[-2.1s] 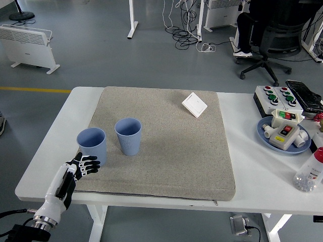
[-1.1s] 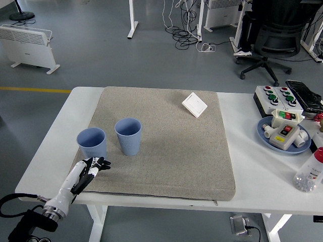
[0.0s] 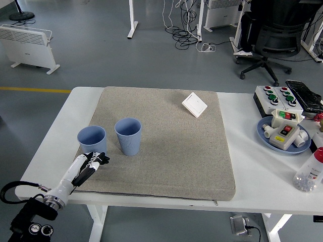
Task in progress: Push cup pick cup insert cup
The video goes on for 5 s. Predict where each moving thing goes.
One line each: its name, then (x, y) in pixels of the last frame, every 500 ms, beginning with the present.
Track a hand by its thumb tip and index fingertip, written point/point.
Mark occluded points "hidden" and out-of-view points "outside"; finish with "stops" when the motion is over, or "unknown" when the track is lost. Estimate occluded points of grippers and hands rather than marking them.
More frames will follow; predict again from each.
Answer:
blue ribbed cup: (93, 145) (95, 141) (96, 136) (96, 133) (95, 130) (96, 128) (97, 126) (98, 123) (100, 121) stops
white and black robot hand: (103, 154)/(109, 159) (107, 152)/(112, 157) (108, 146)/(113, 151) (106, 141)/(111, 146) (104, 139)/(108, 144) (103, 138)/(107, 143) (104, 135)/(108, 140) (106, 132)/(109, 137) (107, 129)/(111, 133) stops

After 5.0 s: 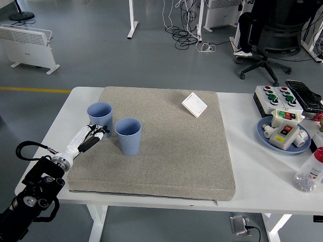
blue ribbed cup: (129, 136) (129, 136) (129, 136) (129, 136) (129, 136) (129, 136) (129, 136) (129, 136) (129, 136) (133, 131) (127, 113)
white and black robot hand: (105, 128)/(110, 132) (93, 125)/(97, 128) (111, 94)/(111, 90) (146, 129)/(145, 99) (150, 138)/(149, 111) (142, 144)/(143, 118) (136, 145)/(142, 120) (132, 143)/(141, 119) (133, 144)/(142, 119) (136, 139)/(145, 114) (130, 122)/(140, 96)

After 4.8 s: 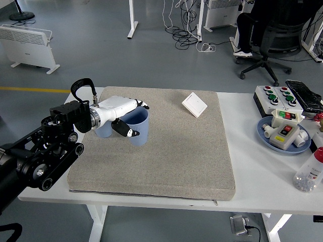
blue ribbed cup: (136, 126) (114, 95) (96, 87) (96, 93) (96, 98) (98, 107) (100, 115) stops
white and black robot hand: (139, 134)/(148, 108) (118, 103)/(127, 77) (101, 95)/(107, 69) (101, 100)/(107, 75) (101, 105)/(107, 80) (104, 107)/(106, 83) (110, 100)/(104, 76) (87, 59)/(84, 49) (46, 50)/(57, 50) (23, 90)/(42, 87) (23, 121)/(41, 116)

